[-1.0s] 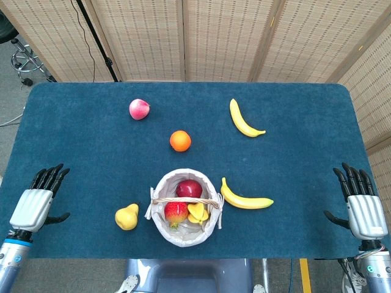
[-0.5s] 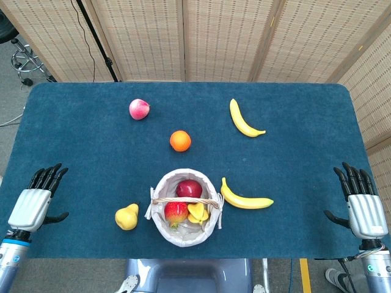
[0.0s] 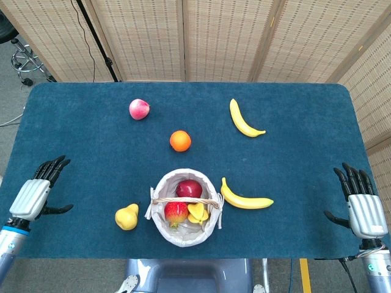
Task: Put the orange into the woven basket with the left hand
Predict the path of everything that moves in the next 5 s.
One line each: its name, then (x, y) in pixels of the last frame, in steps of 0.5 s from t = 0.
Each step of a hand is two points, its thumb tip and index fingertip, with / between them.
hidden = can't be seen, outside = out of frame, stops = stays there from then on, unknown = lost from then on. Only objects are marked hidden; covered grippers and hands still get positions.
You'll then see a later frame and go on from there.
orange: (180, 141) (180, 141) (180, 141) (180, 141) (180, 141) (178, 140) (179, 141) (188, 146) (159, 150) (181, 159) (188, 173)
left robot hand: (73, 206)/(70, 160) (95, 178)/(93, 134) (127, 166)/(130, 127) (152, 160)/(157, 125) (168, 157)/(175, 127) (173, 154)/(180, 127) (175, 153)/(182, 131) (184, 157)/(192, 134) (156, 163)/(162, 136) (177, 172)/(183, 146) (184, 186)/(192, 159)
right robot hand: (324, 212)/(334, 168) (327, 211)/(339, 167) (326, 211)/(338, 167) (325, 212)/(335, 169) (325, 212)/(335, 169) (324, 212)/(334, 169) (323, 213)/(333, 170) (323, 214)/(333, 170) (326, 212)/(339, 168) (325, 212)/(338, 168) (328, 211)/(342, 167)

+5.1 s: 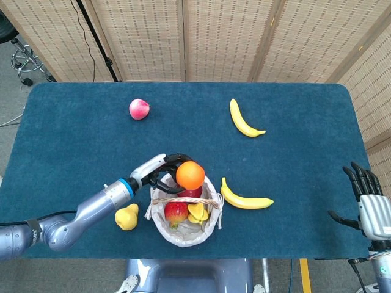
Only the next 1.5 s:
orange: (190, 175) (180, 177) (178, 190) (175, 195)
left robot hand: (185, 189)/(194, 162) (174, 188)/(184, 159) (168, 187)/(179, 153) (130, 174)/(135, 136)

